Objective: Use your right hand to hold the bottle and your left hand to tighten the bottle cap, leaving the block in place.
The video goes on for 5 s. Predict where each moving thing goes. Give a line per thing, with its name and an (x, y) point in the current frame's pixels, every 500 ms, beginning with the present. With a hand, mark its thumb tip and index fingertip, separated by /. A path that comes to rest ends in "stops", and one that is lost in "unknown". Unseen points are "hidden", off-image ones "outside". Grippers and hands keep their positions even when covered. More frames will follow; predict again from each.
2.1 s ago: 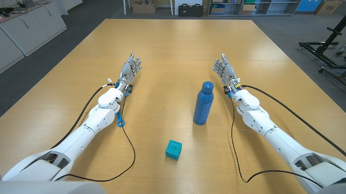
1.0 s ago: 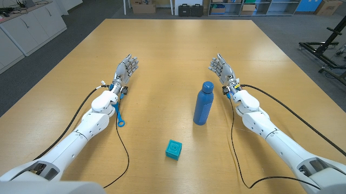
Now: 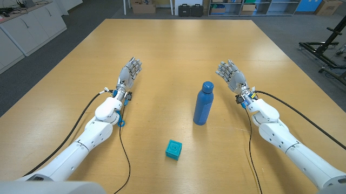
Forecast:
left robot hand: (134, 57)/(139, 60) (133, 58)/(139, 61) (130, 60)/(135, 62) (127, 60)/(133, 63) (127, 60)/(133, 62) (128, 60)/(134, 62) (129, 59)/(135, 61) (130, 57)/(136, 59) stops
right robot hand: (229, 60)/(222, 62) (232, 63)/(223, 64) (232, 66)/(223, 67) (233, 71)/(224, 70) (234, 76)/(225, 75) (233, 80)/(227, 79) (228, 89)/(227, 82) (218, 102)/(225, 84) (214, 106)/(221, 88) (210, 108)/(218, 91) (207, 108)/(214, 91)

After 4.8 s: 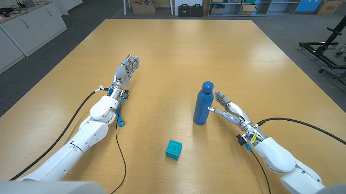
blue water bottle: (203, 104) (203, 103) (202, 102) (202, 102) (202, 102) (202, 102) (201, 102) (199, 102) (200, 101) (201, 98) (202, 92)
right robot hand: (208, 108)/(216, 92) (205, 107)/(212, 91) (203, 107)/(210, 92) (200, 108)/(207, 94) (196, 109)/(204, 97) (194, 109)/(200, 99) (192, 110)/(196, 100) (191, 110)/(191, 101) (191, 108)/(192, 101) (194, 105)/(194, 99) (195, 99)/(196, 94)

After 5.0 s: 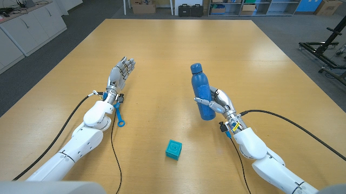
blue water bottle: (202, 92) (201, 84) (200, 80) (199, 75) (198, 71) (195, 72) (192, 72) stops
left robot hand: (125, 57)/(132, 59) (124, 57)/(132, 58) (126, 55)/(134, 56) (127, 53)/(135, 54) (129, 52)/(137, 52) (140, 51)/(147, 52) (152, 50)/(157, 51) (161, 51)/(166, 52) (165, 52)/(170, 53) (167, 53)/(172, 53) (168, 53)/(174, 53)
right robot hand: (195, 99)/(196, 94) (193, 92)/(195, 87) (192, 87)/(194, 84) (192, 83)/(194, 80) (191, 78)/(194, 77) (188, 79)/(191, 78) (185, 79)/(188, 78) stops

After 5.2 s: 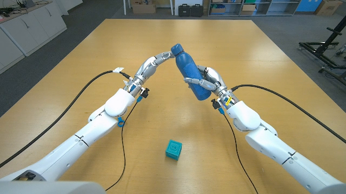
blue water bottle: (191, 73) (190, 74) (189, 73) (189, 70) (191, 70) (193, 71) (194, 72) (194, 73) (194, 74) (195, 73) (198, 73)
left robot hand: (169, 53)/(175, 53) (169, 53)/(175, 53) (170, 52)/(175, 52) (170, 54)/(176, 54) (171, 54)/(177, 54) (171, 54)/(176, 54) (171, 54)/(176, 54) (175, 54)/(179, 55) stops
right robot hand: (184, 79)/(187, 78) (183, 81)/(187, 80) (182, 80)/(185, 79) (183, 79)/(182, 77) (185, 78)/(183, 76) (186, 78)/(185, 77) (187, 78)/(187, 77) (187, 78)/(187, 79) (187, 80)/(187, 80) (189, 80)/(187, 78) (192, 78)/(190, 78)

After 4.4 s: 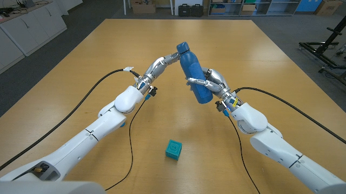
right robot hand: (188, 80)/(187, 79) (191, 79)/(190, 78) (195, 77)/(193, 77) (195, 78)/(193, 78) (194, 79)/(192, 79) (192, 79)/(190, 78) (191, 80)/(188, 79) (192, 79)/(188, 78) (193, 79)/(188, 77) stops

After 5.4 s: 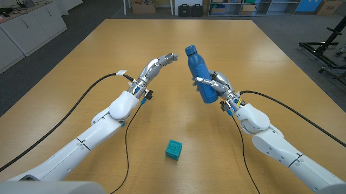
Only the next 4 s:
left robot hand: (172, 53)/(178, 56) (175, 53)/(181, 55) (178, 53)/(183, 55) (180, 52)/(185, 54) (181, 52)/(185, 54) (182, 53)/(187, 55) (180, 53)/(186, 56) (176, 53)/(182, 55) (176, 53)/(182, 55)

